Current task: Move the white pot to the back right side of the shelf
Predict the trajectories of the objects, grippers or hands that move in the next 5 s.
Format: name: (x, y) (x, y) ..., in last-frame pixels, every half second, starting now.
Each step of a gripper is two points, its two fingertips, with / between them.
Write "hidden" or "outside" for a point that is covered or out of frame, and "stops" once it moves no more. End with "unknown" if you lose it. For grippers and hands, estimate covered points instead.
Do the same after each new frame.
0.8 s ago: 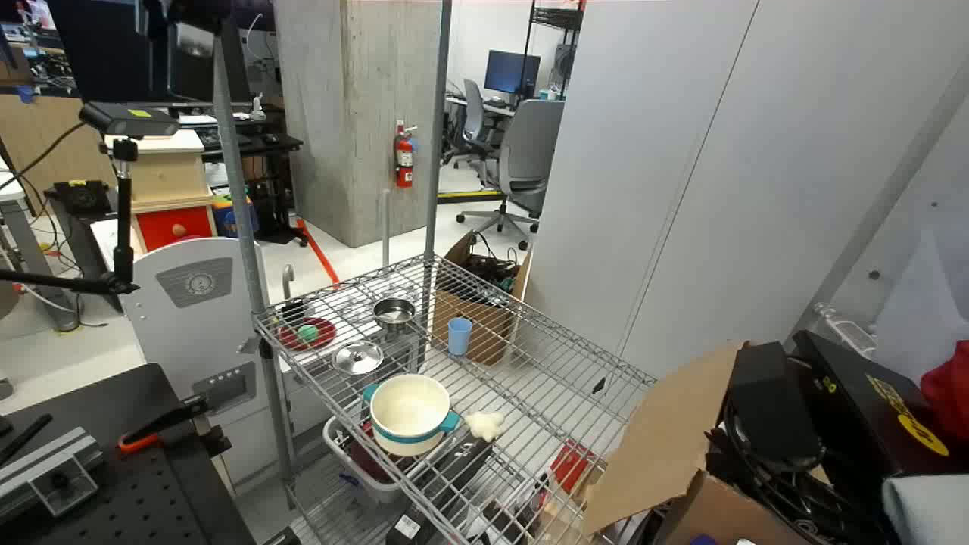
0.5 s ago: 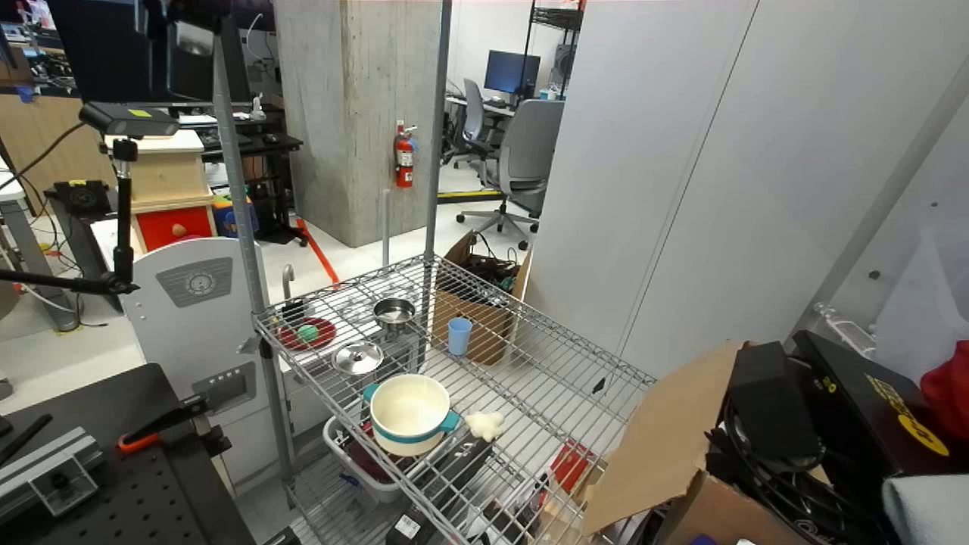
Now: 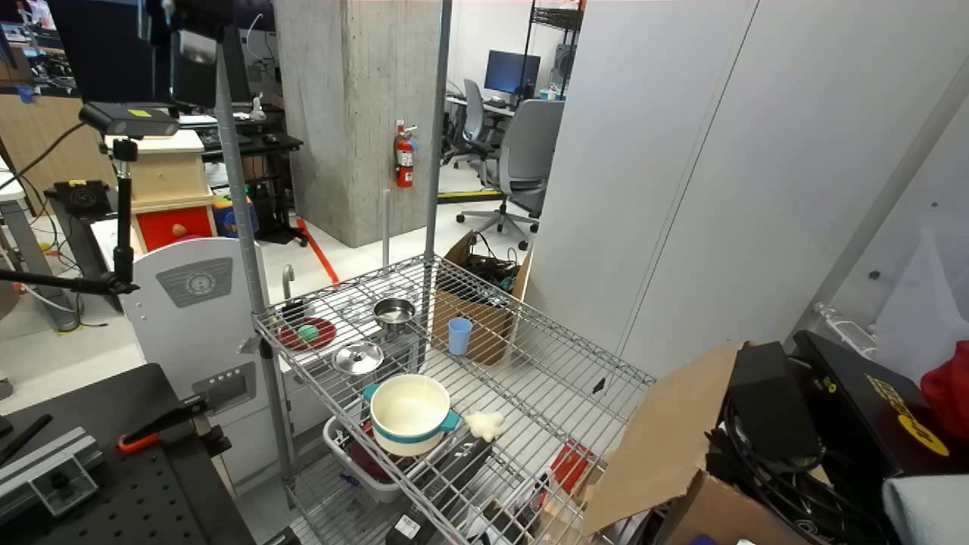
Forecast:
white pot with teal handles: (410, 415) (410, 415) (410, 415) (410, 415) (410, 415) (410, 415) (423, 407) (454, 386) (492, 372) (540, 379) (570, 397)
gripper: (195, 104)/(175, 106) (271, 309)/(249, 277) (302, 437)/(290, 395) (363, 464)/(354, 418) (407, 456)/(399, 411) (409, 465)/(403, 427) (412, 458)/(409, 444) (430, 443)/(429, 440) (500, 408)/(499, 405) (537, 424)/(536, 421) (568, 425)/(567, 422)

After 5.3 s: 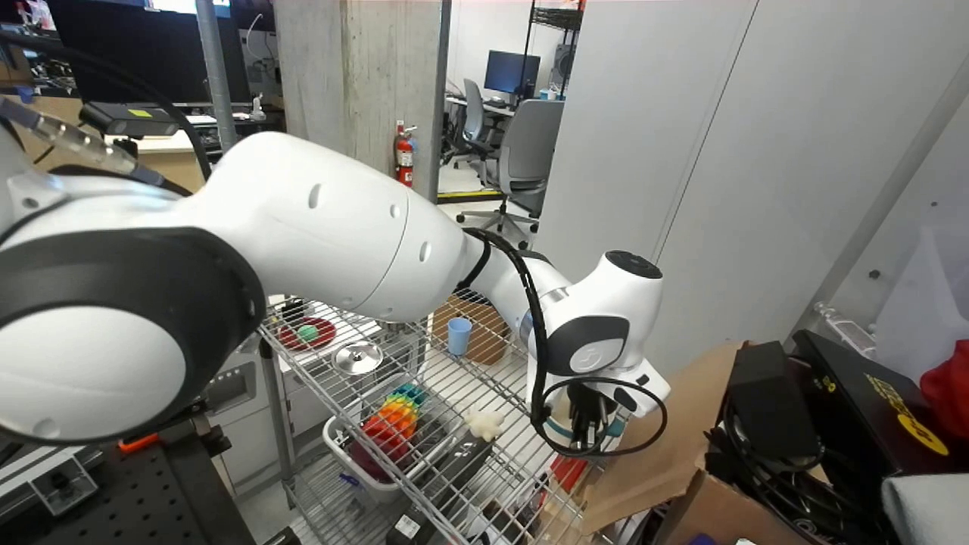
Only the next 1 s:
gripper: (575, 452)/(574, 449) (569, 446)/(567, 429) (571, 381)/(562, 346)

